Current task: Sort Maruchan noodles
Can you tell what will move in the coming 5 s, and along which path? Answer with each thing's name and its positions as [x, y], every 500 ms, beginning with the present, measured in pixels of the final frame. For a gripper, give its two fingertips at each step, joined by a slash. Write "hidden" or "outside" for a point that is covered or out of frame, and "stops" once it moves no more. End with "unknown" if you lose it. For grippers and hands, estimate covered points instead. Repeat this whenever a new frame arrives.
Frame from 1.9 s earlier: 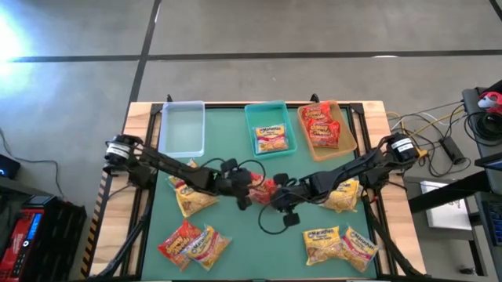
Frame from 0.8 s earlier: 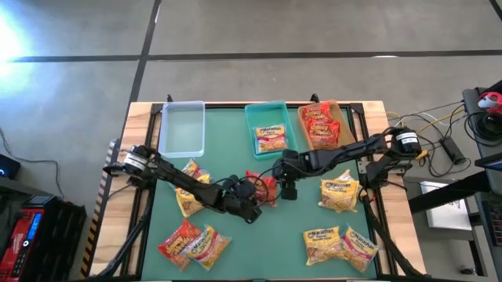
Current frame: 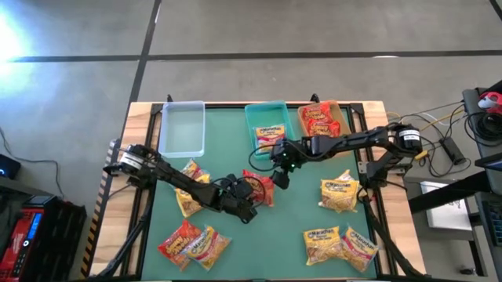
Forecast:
red noodle packet: [258, 188] [258, 188] [258, 188] [258, 188] [257, 188] [258, 188] [260, 189] [267, 188] [283, 173] [312, 144] [323, 136]
robot's left gripper: [247, 194]/[251, 200] [247, 195]/[251, 200] [247, 193]/[251, 199] [247, 193]/[251, 199] [247, 190]/[251, 196] [248, 188]/[252, 193] [248, 189]/[253, 195] [248, 187]/[252, 193] [244, 183]/[248, 189] stops
robot's right gripper: [270, 177]/[274, 166] [268, 174]/[272, 165] [261, 174]/[266, 166] [258, 183]/[262, 175] [258, 189]/[262, 182] [261, 188]/[263, 182] [266, 187]/[266, 186] [272, 185]/[272, 185] [288, 171]/[288, 171] [318, 143]/[318, 143] [334, 131]/[334, 131]

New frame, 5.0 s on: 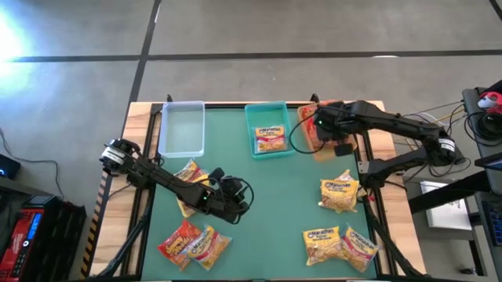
red noodle packet: [323, 136] [325, 138] [327, 141] [330, 143] stops
yellow noodle packet: [195, 197] [195, 197] [195, 197] [195, 197] [195, 197] [196, 196] [198, 195] [216, 189] [229, 186] [231, 187] [235, 187]
robot's left gripper: [242, 179]/[247, 185] [242, 178]/[247, 184] [243, 177]/[248, 182] [243, 175]/[248, 180] [222, 173]/[227, 178] [189, 194]/[194, 200] [188, 196]/[193, 201] [219, 195]/[224, 200] [228, 176]/[232, 181] [206, 184]/[211, 190] [221, 193]/[225, 199]
robot's right gripper: [334, 131]/[334, 131] [334, 137]/[334, 136] [331, 138]/[331, 138] [329, 136]/[328, 132] [308, 137]/[310, 133] [271, 172]/[271, 168] [261, 191]/[262, 188] [255, 195]/[255, 191] [252, 192]/[253, 189] [243, 195]/[244, 192] [240, 197]/[242, 193]

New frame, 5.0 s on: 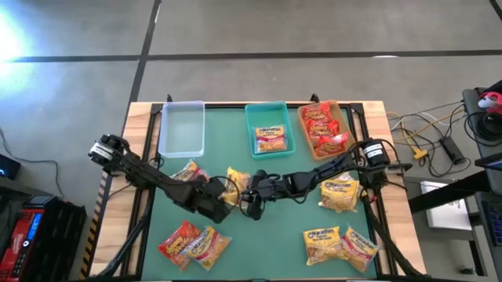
yellow noodle packet: [235, 187] [239, 188] [240, 187] [242, 186] [242, 186] [242, 186] [242, 186] [242, 186] [241, 181] [235, 159] [213, 131]
robot's left gripper: [221, 193]/[225, 199] [221, 189]/[226, 195] [220, 184]/[226, 189] [223, 186]/[232, 193] [225, 178]/[235, 182] [225, 177]/[235, 181] [232, 181]/[241, 186] [236, 183]/[241, 187] [238, 177]/[241, 181] [233, 157]/[236, 161] [211, 120]/[215, 124]
robot's right gripper: [240, 197]/[242, 193] [246, 194]/[247, 190] [248, 189]/[250, 185] [254, 190]/[255, 186] [255, 190]/[255, 186] [255, 190]/[255, 186] [255, 190]/[255, 186] [255, 189]/[256, 185] [267, 186]/[268, 182] [272, 185]/[272, 181] [272, 185]/[273, 181]

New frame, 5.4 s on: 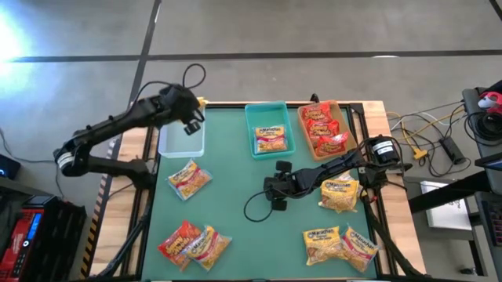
yellow noodle packet: [191, 112] [182, 117] [185, 119] [182, 118] stops
yellow noodle packet: [339, 195] [339, 195] [339, 195] [339, 195] [339, 195] [339, 195] [339, 195] [338, 195] [335, 194] [323, 193] [296, 190]
white and yellow noodle packet: [344, 187] [344, 187] [344, 187] [344, 187] [344, 187] [344, 187] [344, 187] [344, 187] [344, 187] [341, 187] [333, 188]
robot's left gripper: [189, 106]/[192, 111] [185, 111]/[186, 115] [187, 110]/[190, 116] [192, 100]/[197, 106] [212, 133]/[217, 138] [243, 165]/[245, 173] [250, 184]/[251, 193] [257, 192]/[257, 203] stops
robot's right gripper: [272, 185]/[273, 181] [275, 185]/[276, 181] [278, 182]/[278, 178] [278, 179]/[278, 175] [285, 175]/[286, 171] [300, 199]/[301, 195] [330, 199]/[333, 196] [351, 202]/[354, 199] [358, 203]/[361, 200] [339, 195]/[341, 191] [304, 194]/[306, 190]

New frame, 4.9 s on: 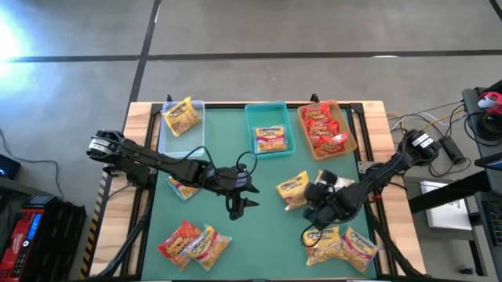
yellow noodle packet: [296, 190] [296, 190] [294, 190] [290, 193] [289, 194] stops
robot's left gripper: [258, 193]/[258, 204] [258, 193]/[258, 204] [258, 193]/[257, 203] [263, 193]/[263, 204] [276, 199]/[279, 207] [270, 193]/[275, 200] [267, 183]/[273, 189] [275, 190]/[280, 196] [275, 191]/[280, 196] [274, 184]/[280, 187] [280, 191]/[285, 194]
robot's right gripper: [307, 193]/[308, 189] [292, 201]/[295, 199] [295, 206]/[296, 202] [295, 208]/[294, 204] [300, 204]/[302, 199] [300, 197]/[301, 193] [299, 198]/[300, 194] [299, 198]/[300, 194] [299, 198]/[300, 194] [299, 198]/[300, 194] [295, 195]/[297, 191]

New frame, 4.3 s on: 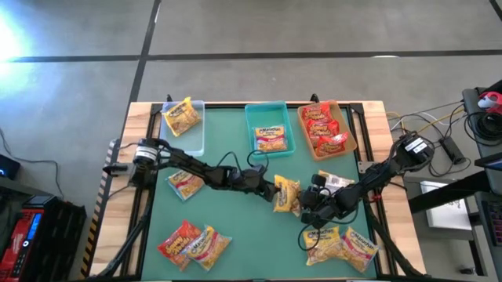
yellow noodle packet: [287, 195] [287, 196] [286, 197] [275, 189] [247, 166] [219, 144] [194, 128] [182, 125] [183, 127] stops
robot's left gripper: [274, 185]/[280, 189] [277, 190]/[282, 193] [280, 192]/[284, 194] [281, 195]/[282, 195] [269, 187]/[269, 187] [228, 152]/[228, 152] [190, 124]/[190, 124] [181, 117]/[181, 117] [183, 119]/[184, 122] [175, 106]/[180, 113] [210, 117]/[216, 122]
robot's right gripper: [299, 198]/[300, 194] [296, 196]/[297, 192] [296, 195]/[297, 191] [300, 200]/[300, 196] [301, 198]/[302, 194] [301, 199]/[301, 194] [300, 200]/[300, 195] [300, 200]/[301, 195] [300, 200]/[301, 195] [299, 200]/[299, 196] [305, 210]/[307, 206]

